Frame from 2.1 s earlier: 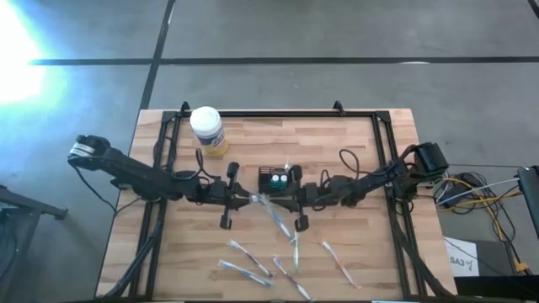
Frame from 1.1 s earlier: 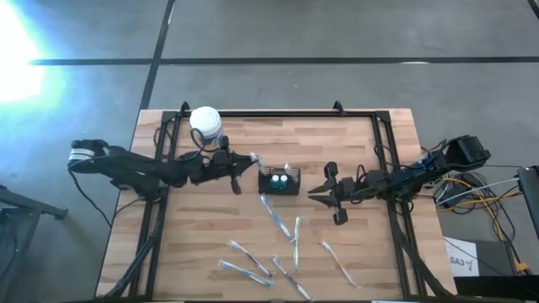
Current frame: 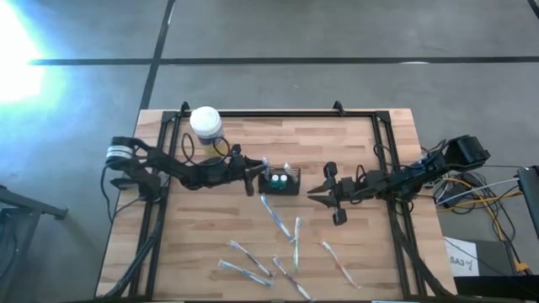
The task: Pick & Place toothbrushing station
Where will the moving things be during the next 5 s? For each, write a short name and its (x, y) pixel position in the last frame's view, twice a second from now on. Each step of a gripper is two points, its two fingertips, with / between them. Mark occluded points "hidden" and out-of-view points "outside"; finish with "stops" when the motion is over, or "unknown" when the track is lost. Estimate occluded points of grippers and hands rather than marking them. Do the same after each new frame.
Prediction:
blue wrapped toothbrush: (276, 218) (276, 218) (276, 218) (276, 218) (276, 218) (276, 218) (276, 218) (276, 218) (275, 219) (266, 221) (258, 224)
robot's left gripper: (267, 161)/(268, 165) (264, 155)/(270, 170) (243, 157)/(244, 176) (226, 175)/(226, 175) (216, 175)/(216, 175) (216, 175)/(216, 177) (216, 176)/(216, 178) (216, 182)/(216, 184) stops
robot's right gripper: (308, 196)/(307, 193) (308, 196)/(307, 193) (308, 196)/(307, 193) (307, 196)/(307, 193) (306, 198)/(305, 195) (285, 205)/(286, 203) (274, 218)/(275, 216) (273, 223)/(277, 216) (274, 226)/(278, 217) (272, 224)/(272, 224) (254, 216)/(254, 215)

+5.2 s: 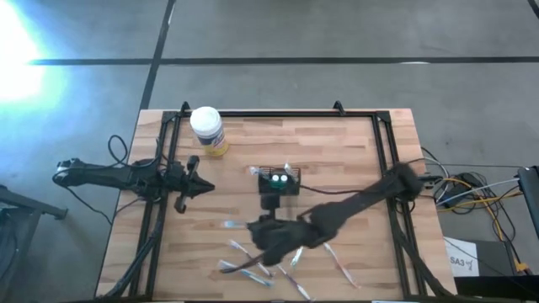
blue wrapped toothbrush: (254, 226) (271, 216) (278, 212) (278, 207) (277, 201) (277, 200) (277, 199) (277, 200) (272, 205) (237, 195) (221, 194)
robot's left gripper: (216, 187)/(216, 189) (216, 188)/(216, 190) (222, 183)/(222, 185) (239, 182)/(237, 193) (262, 187)/(259, 197) (276, 189)/(274, 199) (280, 195)/(277, 206) (279, 198)/(279, 199) (273, 205)/(273, 206) (232, 192)/(232, 193) (218, 193)/(217, 194)
robot's right gripper: (248, 221)/(248, 221) (272, 212)/(272, 211) (277, 212)/(277, 211) (277, 208)/(277, 208) (276, 202)/(276, 201) (276, 201)/(276, 201) (277, 199)/(277, 198) (277, 199)/(277, 198) (278, 206)/(279, 195) (292, 212)/(292, 200) (326, 195)/(326, 194)

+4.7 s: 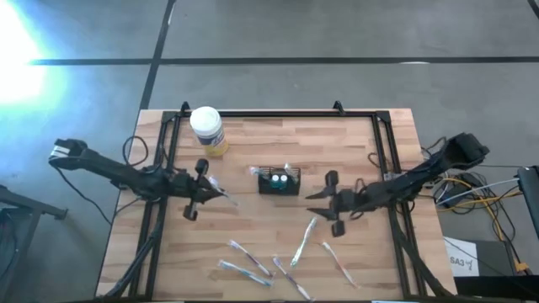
blue wrapped toothbrush: (222, 191) (220, 196) (224, 189) (247, 179) (264, 170) (264, 167) (265, 165) (264, 168) stops
robot's left gripper: (222, 189)/(221, 190) (218, 194)/(217, 195) (219, 192)/(218, 193) (259, 180)/(259, 181) (266, 163)/(267, 164) (267, 159)/(267, 160) (265, 156)/(268, 161) (264, 154)/(267, 164) (259, 149)/(264, 161) (258, 153)/(262, 165) (259, 160)/(260, 164)
robot's right gripper: (306, 208)/(305, 199) (334, 192)/(334, 192) (340, 190)/(339, 190) stops

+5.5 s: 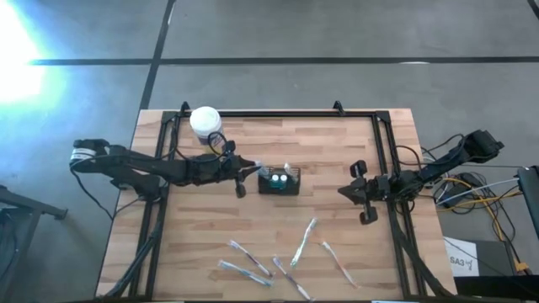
robot's left gripper: (260, 162)/(260, 164) (260, 158)/(262, 168) (254, 150)/(258, 163) (257, 157)/(260, 169) (260, 160)/(260, 162) (260, 161)/(260, 162) (262, 162)/(262, 162) (264, 159)/(265, 165) (262, 153)/(265, 164) (238, 164)/(237, 176) (213, 180)/(213, 181)

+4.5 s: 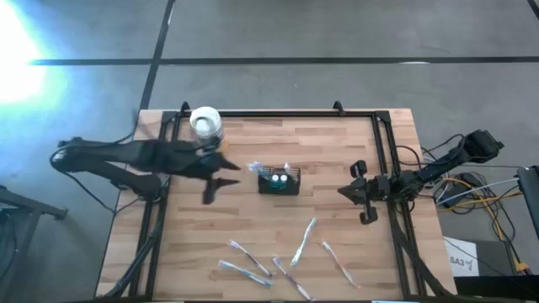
robot's left gripper: (238, 164)/(237, 176) (213, 180)/(213, 181) (212, 182)/(212, 182) (211, 183)/(211, 183) (211, 181)/(211, 181) (211, 180)/(211, 182) (211, 182)/(211, 183) (211, 182)/(211, 182) (211, 182)/(211, 182) (210, 188)/(210, 189) (210, 189)/(210, 190)
robot's right gripper: (338, 190)/(338, 190) (337, 191)/(337, 191) (337, 192)/(337, 192) (337, 191)/(337, 191) (336, 179)/(336, 179) (328, 182)/(328, 182) (305, 181)/(305, 181) (313, 201)/(313, 201) (319, 226)/(320, 225) (305, 240)/(313, 236) (298, 245)/(308, 240)

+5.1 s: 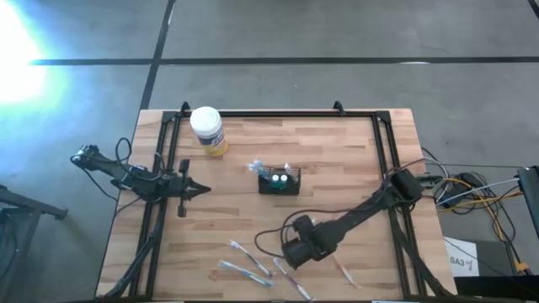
green wrapped toothbrush: (303, 242) (305, 238) (303, 229) (299, 210) (305, 190) (296, 180) (297, 167) (296, 163) (294, 158) (292, 164) (289, 166)
robot's left gripper: (210, 189)/(210, 190) (210, 190)/(210, 190) (210, 190)/(210, 190) (210, 190)/(210, 190) (210, 189)/(210, 190) (210, 187)/(210, 188) (209, 182)/(209, 183) (207, 170)/(207, 170) stops
robot's right gripper: (299, 245)/(309, 240) (302, 237)/(309, 233) (298, 229)/(299, 228) (287, 210)/(287, 210) (316, 179)/(316, 178) (294, 190)/(294, 189) (305, 161)/(305, 161) (306, 151)/(306, 150) (293, 154)/(293, 154) (292, 163)/(292, 162) (289, 164)/(289, 163)

